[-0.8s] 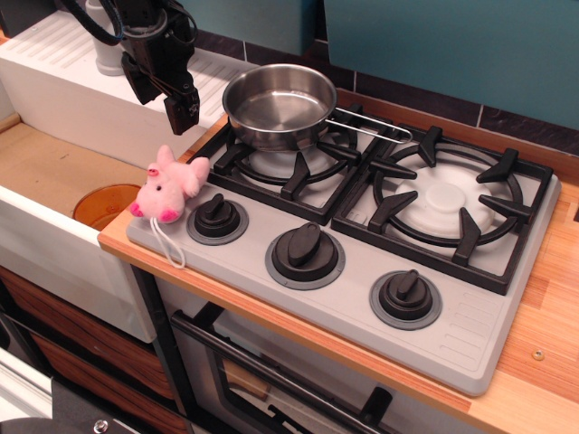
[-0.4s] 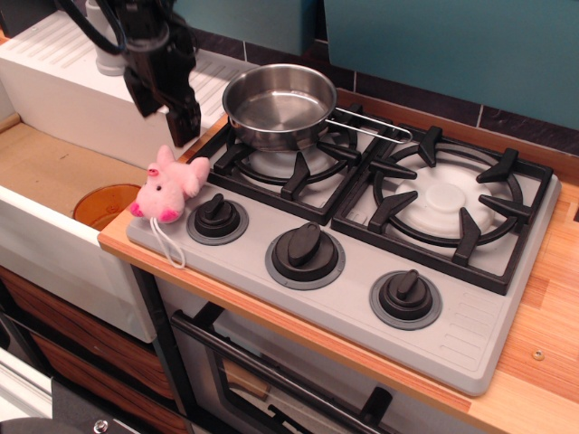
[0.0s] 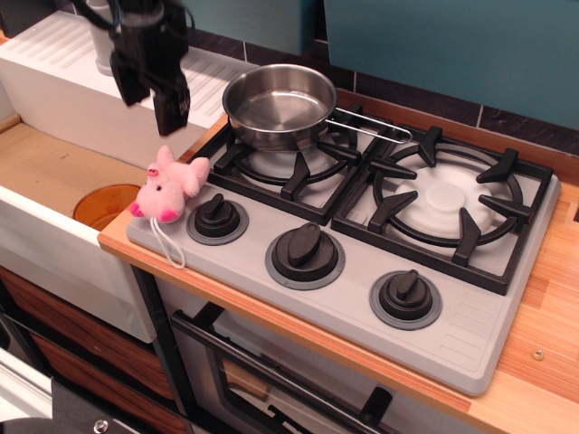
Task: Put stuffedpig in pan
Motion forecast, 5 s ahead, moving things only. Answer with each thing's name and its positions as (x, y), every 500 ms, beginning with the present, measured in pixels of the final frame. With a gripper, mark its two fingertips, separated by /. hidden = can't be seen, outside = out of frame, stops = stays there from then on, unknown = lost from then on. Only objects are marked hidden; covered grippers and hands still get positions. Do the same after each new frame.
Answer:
pink stuffed pig: (170, 186) (170, 186) (170, 186) (170, 186) (165, 181) (162, 176) (173, 137) (188, 89) (222, 57) (255, 61) (273, 107)
black robot gripper: (134, 101)/(169, 131) (122, 76)/(159, 106) (115, 111)/(156, 142) (114, 170)/(162, 204) (126, 184)/(173, 216) (136, 185)/(173, 209) (149, 146)/(182, 168) (163, 98)/(197, 118) (198, 66)/(232, 85) (229, 66)/(264, 84) (233, 82)/(276, 102)

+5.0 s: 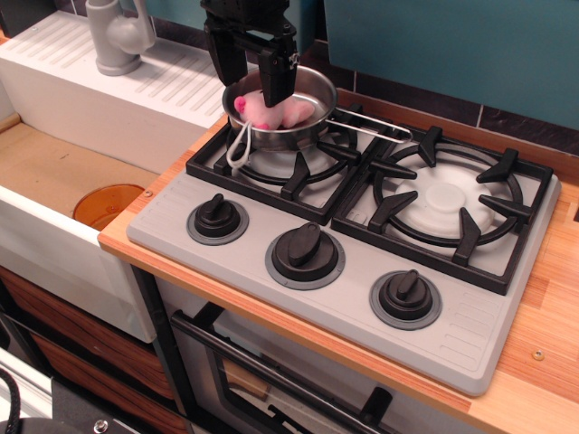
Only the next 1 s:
black robot gripper: (233, 82)/(276, 102) (225, 68)/(270, 90) (218, 41)/(266, 67)

